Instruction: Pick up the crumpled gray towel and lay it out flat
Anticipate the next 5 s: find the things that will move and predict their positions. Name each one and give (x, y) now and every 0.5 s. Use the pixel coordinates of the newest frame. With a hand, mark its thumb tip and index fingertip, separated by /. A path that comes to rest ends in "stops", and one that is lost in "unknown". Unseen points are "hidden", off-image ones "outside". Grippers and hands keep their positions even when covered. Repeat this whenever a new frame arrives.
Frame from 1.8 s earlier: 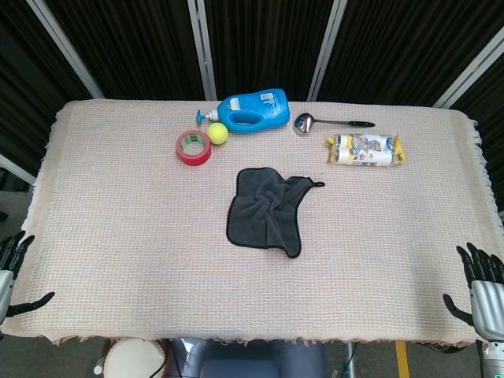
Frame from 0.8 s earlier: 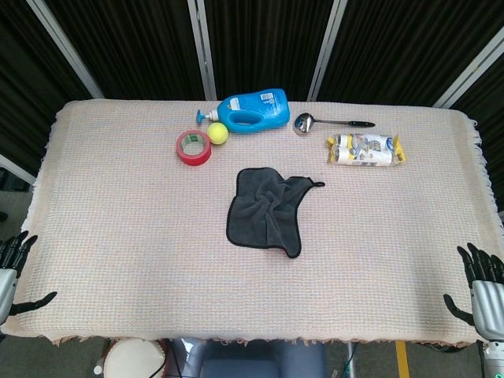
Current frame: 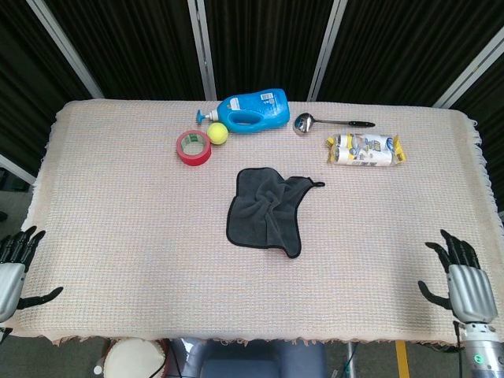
right robot hand: (419, 282)/(426, 243) (356, 264)/(359, 226) (319, 270)/(324, 230) (297, 267)/(307, 227) (286, 262)/(302, 222) (288, 257)/(302, 223) (297, 252)/(306, 227) (303, 252)/(308, 240) (303, 249)/(306, 242) (303, 241)/(304, 236) (302, 218)/(302, 212)

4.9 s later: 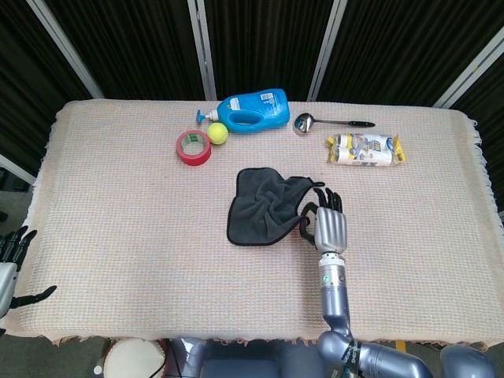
gray towel with pink underside: (267, 206) (267, 202) (267, 197) stops
left robot hand: (56, 287)/(36, 231) (58, 286)/(39, 231) (58, 287)/(39, 232) (80, 272)/(65, 223) (144, 225)/(136, 198) (187, 223)/(180, 202) (215, 230)/(209, 210) (226, 240)/(222, 220) (231, 241)/(226, 226) (233, 237)/(229, 232) (226, 230)/(223, 230)
right robot hand: (303, 221)/(303, 216) (297, 202)/(299, 197) (280, 175)/(282, 168) (272, 157)/(273, 149) (278, 157)/(280, 150) (274, 159)/(276, 151) (272, 162)/(273, 154) (269, 164)/(271, 156) (267, 164)/(269, 156) (269, 164)/(271, 156) (273, 166)/(275, 158)

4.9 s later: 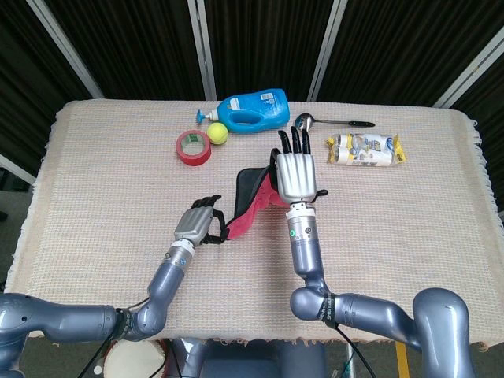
gray towel with pink underside: (266, 194) (267, 192) (266, 186) (270, 174) (275, 161) (281, 151) (280, 141) (284, 148) (286, 169) (281, 185) (279, 197)
left robot hand: (228, 232)/(224, 232) (221, 223)/(218, 224) (214, 185)/(210, 186) (218, 157)/(214, 156) (227, 137)/(222, 135) (242, 124)/(237, 125) (255, 118)/(249, 118) (260, 132)/(255, 131) (252, 171)/(247, 171) (238, 207)/(231, 207) (232, 225)/(224, 226)
right robot hand: (272, 165)/(274, 158) (277, 168)/(279, 160) (289, 161)/(291, 154) (306, 149)/(308, 141) (316, 130)/(319, 123) (318, 111)/(320, 104) (317, 98)/(319, 92) (321, 114)/(323, 108) (327, 153)/(328, 147) (333, 195)/(334, 188) (335, 215)/(335, 210)

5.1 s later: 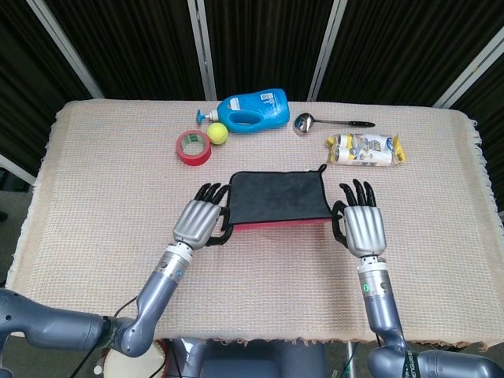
gray towel with pink underside: (279, 199) (276, 206) (280, 210) (282, 216) (283, 222) (283, 222) (283, 223) (282, 225) (281, 227) stops
left robot hand: (232, 228)/(224, 228) (228, 235)/(220, 237) (229, 241)/(223, 241) (229, 249)/(227, 239) (228, 255)/(235, 232) (238, 267)/(257, 251) (242, 283)/(258, 270) (236, 292)/(253, 280) (228, 295)/(246, 283) (224, 298)/(243, 287) (223, 299)/(243, 277)
right robot hand: (335, 218)/(335, 213) (331, 233)/(330, 228) (335, 239)/(335, 234) (347, 245)/(345, 230) (359, 250)/(357, 214) (374, 235)/(378, 198) (380, 233)/(385, 196) stops

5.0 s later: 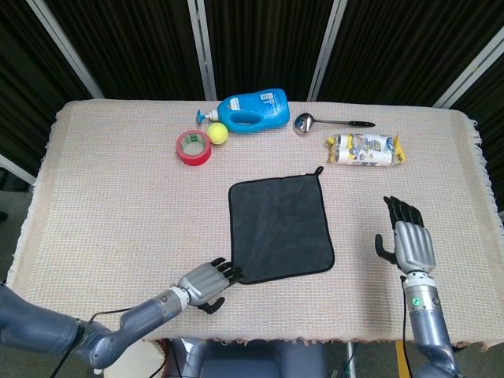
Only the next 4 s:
left robot hand: (223, 299)/(243, 277) (226, 269)/(246, 239) (220, 233)/(237, 206) (222, 228)/(236, 203) (218, 230)/(232, 205) (213, 228)/(227, 203) (197, 230)/(206, 197) (154, 235)/(150, 184) (97, 264)/(79, 209)
right robot hand: (378, 235)/(384, 198) (378, 232)/(384, 195) (382, 227)/(388, 190) (387, 225)/(393, 188) (385, 227)/(392, 190) (387, 228)/(393, 191) (392, 234)/(399, 196) (403, 250)/(411, 208) (424, 269)/(434, 225)

